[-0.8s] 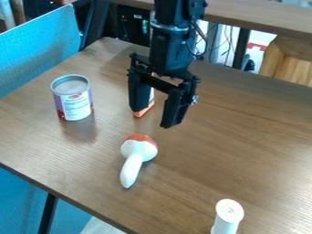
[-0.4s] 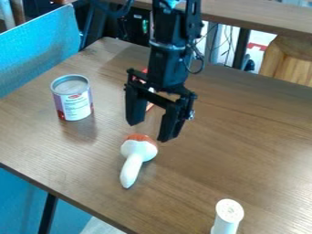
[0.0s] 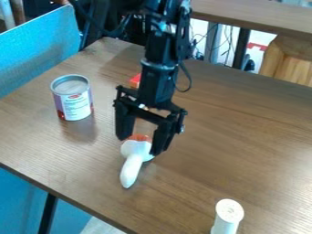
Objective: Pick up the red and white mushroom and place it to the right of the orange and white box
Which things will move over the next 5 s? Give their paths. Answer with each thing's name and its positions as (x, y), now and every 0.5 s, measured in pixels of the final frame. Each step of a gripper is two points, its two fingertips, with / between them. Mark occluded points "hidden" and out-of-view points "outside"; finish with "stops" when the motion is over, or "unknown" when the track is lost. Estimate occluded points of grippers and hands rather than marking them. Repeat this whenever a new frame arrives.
red and white mushroom: (137, 158) (139, 159) (140, 161) (141, 163) (169, 123) (206, 82) (212, 99) (203, 107) (200, 106) stops
black robot gripper: (123, 138)/(155, 153) (124, 151)/(149, 163) (124, 164)/(144, 174) (124, 177)/(138, 184) (152, 140)/(164, 146) (188, 101)/(200, 106) (197, 113)/(208, 118) (187, 121)/(203, 126) (174, 107)/(197, 115) (167, 101)/(199, 112) (179, 122)/(214, 138)

